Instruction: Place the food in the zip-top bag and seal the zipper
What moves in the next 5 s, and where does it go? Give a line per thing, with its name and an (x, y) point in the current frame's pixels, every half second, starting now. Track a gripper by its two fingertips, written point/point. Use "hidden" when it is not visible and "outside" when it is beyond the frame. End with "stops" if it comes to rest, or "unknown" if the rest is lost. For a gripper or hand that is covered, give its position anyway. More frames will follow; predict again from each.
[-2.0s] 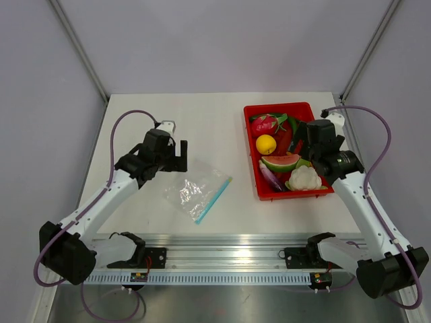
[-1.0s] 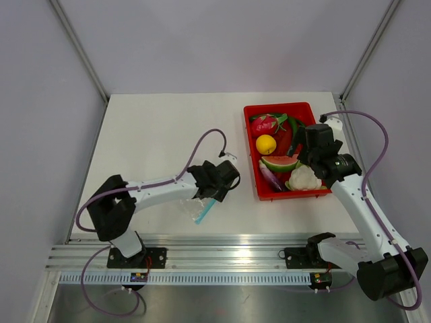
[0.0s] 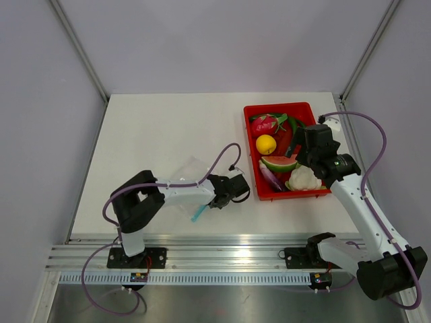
clear zip-top bag with blue zipper: (194, 189) (194, 186) (205, 173) (208, 173) (210, 172) (214, 172) (212, 170) (212, 172) (208, 168) (205, 165) (200, 162)
robot's left gripper: (210, 197)/(211, 197) (209, 186)/(209, 186) (215, 168)/(215, 168) (217, 168)/(217, 168) (216, 165)/(216, 165) (205, 165)/(206, 165) (202, 166)/(213, 165) (208, 171)/(218, 171) (204, 167)/(204, 167) (196, 161)/(196, 161) (191, 163)/(191, 163)
robot's right gripper: (290, 150)/(313, 159) (284, 153)/(306, 160) (242, 157)/(263, 160) (221, 162)/(239, 164) (219, 164)/(232, 166) (229, 167)/(229, 167) (221, 163)/(221, 163) (221, 165)/(221, 165) (226, 164)/(226, 164) (221, 164)/(229, 164) (229, 151)/(248, 153)

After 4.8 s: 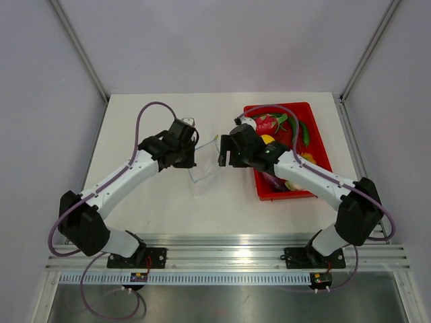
clear zip-top bag with blue zipper: (203, 166) (193, 154) (194, 154) (198, 154) (202, 153) (205, 155) (205, 153) (208, 156) (214, 159) (220, 162) (217, 169)
yellow round fruit: (266, 144) (266, 144) (266, 144) (265, 145) (267, 132) (234, 137) (220, 142) (225, 149) (228, 147) (228, 140) (233, 150)
robot's left gripper: (192, 164)/(192, 164) (189, 156)/(189, 156) (191, 157)/(191, 157) (194, 157)/(194, 157) (197, 156)/(197, 156) (202, 156)/(202, 156) (201, 156)/(201, 156) (211, 154)/(211, 154) (217, 157)/(217, 157) (221, 157)/(221, 157) (226, 157)/(226, 157)
robot's right gripper: (220, 160)/(239, 160) (244, 143)/(263, 147) (262, 141)/(282, 147) (258, 142)/(275, 147) (263, 130)/(280, 136) (225, 135)/(241, 138) (210, 138)/(226, 142) (217, 146)/(235, 150) (220, 144)/(238, 148) (220, 135)/(238, 140) (223, 148)/(241, 153)

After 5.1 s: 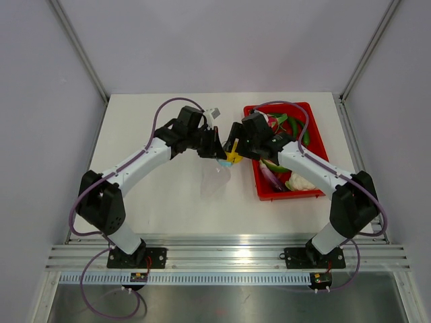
clear zip-top bag with blue zipper: (217, 170) (226, 160) (231, 158) (233, 158) (232, 157) (233, 160) (226, 160) (226, 164) (224, 165) (223, 163) (221, 160)
yellow round fruit: (234, 152) (250, 151) (268, 147) (268, 143) (265, 144) (266, 145) (266, 145) (266, 145) (266, 145) hidden hidden
robot's left gripper: (227, 157)/(227, 157) (232, 154)/(232, 154) (233, 156)/(233, 156) (232, 157)/(232, 157) (231, 157)/(231, 157) (232, 156)/(232, 156) (224, 155)/(224, 155) (222, 160)/(225, 160) (223, 162)/(223, 162) (222, 156)/(222, 156) (210, 146)/(210, 146)
robot's right gripper: (225, 149)/(243, 154) (238, 151)/(257, 155) (267, 139)/(286, 146) (268, 143)/(288, 150) (247, 140)/(249, 140) (233, 144)/(233, 144) (240, 151)/(244, 152) (238, 155)/(248, 156) (240, 159)/(250, 160) (239, 163)/(243, 163) (242, 154)/(242, 154)

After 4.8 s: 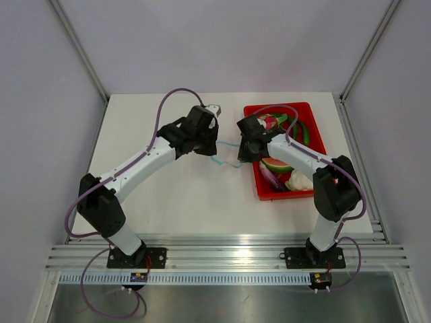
yellow round fruit: hidden hidden (266, 145) (266, 145) (266, 145) (265, 144) (266, 142) (260, 138) (241, 140) (233, 148) (218, 155)
robot's right gripper: (242, 161)/(242, 161) (242, 151)/(242, 151) (239, 155)/(247, 156) (234, 146)/(250, 149) (263, 140)/(283, 147) (258, 144)/(278, 150) (260, 142)/(274, 146) (264, 134)/(280, 139) (234, 140)/(250, 143) (224, 149)/(239, 153) (223, 149)/(241, 154)

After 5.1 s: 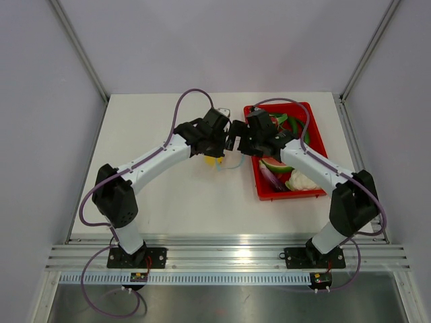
yellow round fruit: (213, 157) (217, 157) (217, 157) (217, 158) (220, 159) (223, 159) stops
purple eggplant: (271, 177) (271, 177) (271, 178) (273, 171) (254, 145) (238, 136) (231, 153) (224, 165) (225, 168) stops
robot's right gripper: (225, 147)/(245, 152) (264, 158)/(279, 160) (263, 176)/(279, 175) (272, 161)/(278, 161) (258, 131)/(264, 133) (235, 127)/(240, 129) (232, 148)/(237, 150) (225, 157)/(239, 162) (267, 139)/(282, 145) (282, 153)/(296, 165) (278, 155)/(289, 170)

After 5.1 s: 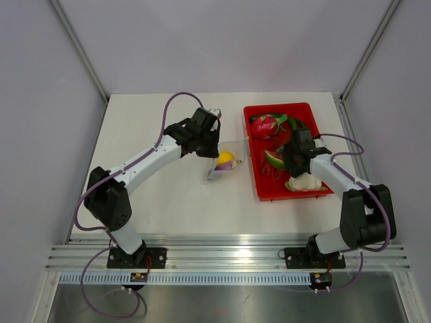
clear zip-top bag with blue zipper: (226, 160) (226, 160) (225, 160) (224, 160) (222, 161) (223, 161) (224, 161) (223, 161) (220, 149) (213, 159) (211, 157)
yellow round fruit: (225, 160) (225, 160) (224, 160) (223, 159) (222, 157) (222, 157) (223, 157) (222, 157) (232, 153) (219, 157) (217, 158)
purple eggplant: (224, 169) (224, 169) (222, 169) (222, 169) (218, 168) (219, 168) (219, 168) (219, 168) (222, 162) (208, 168) (207, 168)
watermelon slice: (283, 161) (277, 151) (261, 148) (235, 147) (226, 163) (226, 162) (226, 162) (225, 161) (218, 151) (211, 159) (210, 159)
robot's left gripper: (218, 156)/(218, 156) (217, 156)/(217, 156) (217, 152)/(217, 152) (217, 153)/(217, 153) (218, 153)/(218, 153) (219, 154)/(219, 154) (219, 155)/(219, 155) (219, 156)/(219, 156) (207, 138)/(207, 138) (198, 138)/(215, 142) (180, 153)/(197, 154)
robot's right gripper: (278, 154)/(288, 169) (284, 156)/(284, 156) (285, 143)/(285, 143) (246, 145)/(246, 145) (233, 159)/(233, 159) (236, 157)/(244, 160) (248, 161)/(256, 164) (243, 166)/(243, 166) (231, 149)/(231, 149) (227, 160)/(227, 160) (223, 157)/(223, 157)

